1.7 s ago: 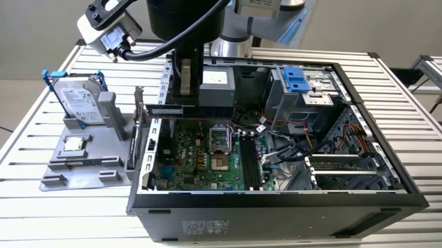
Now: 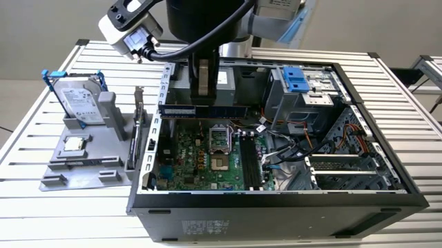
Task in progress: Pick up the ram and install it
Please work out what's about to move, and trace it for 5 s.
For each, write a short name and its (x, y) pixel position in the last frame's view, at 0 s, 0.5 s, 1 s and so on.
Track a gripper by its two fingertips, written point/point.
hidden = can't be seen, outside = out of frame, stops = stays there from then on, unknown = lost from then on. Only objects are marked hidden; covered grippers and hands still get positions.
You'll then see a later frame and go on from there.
blue RAM stick: (203, 112) (207, 112) (212, 112) (216, 112) (221, 112) (226, 112) (231, 112) (237, 112) (242, 112) (247, 112) (252, 112)
gripper: (203, 111)/(203, 111) (208, 111)/(208, 111) (212, 111)/(212, 111) (216, 111)/(216, 111) (220, 111)/(220, 111) (225, 111)/(225, 111) (230, 111)/(230, 111) (236, 111)/(236, 111) (241, 111)/(241, 111) (247, 111)/(247, 111) (251, 111)/(251, 111)

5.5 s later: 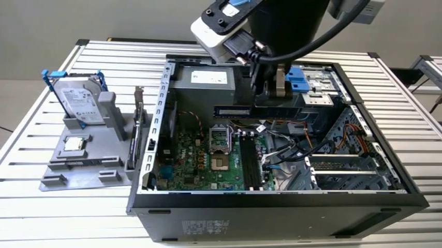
blue RAM stick: (258, 112) (262, 112) (266, 112) (271, 112) (274, 112) (276, 112) (279, 112) (282, 112) (285, 112) stops
gripper: (256, 111)/(256, 111) (260, 111)/(260, 111) (264, 112)/(264, 112) (269, 112)/(269, 112) (272, 112)/(272, 112) (275, 112)/(275, 112) (278, 112)/(278, 112) (280, 112)/(280, 112) (282, 112)/(282, 112) stops

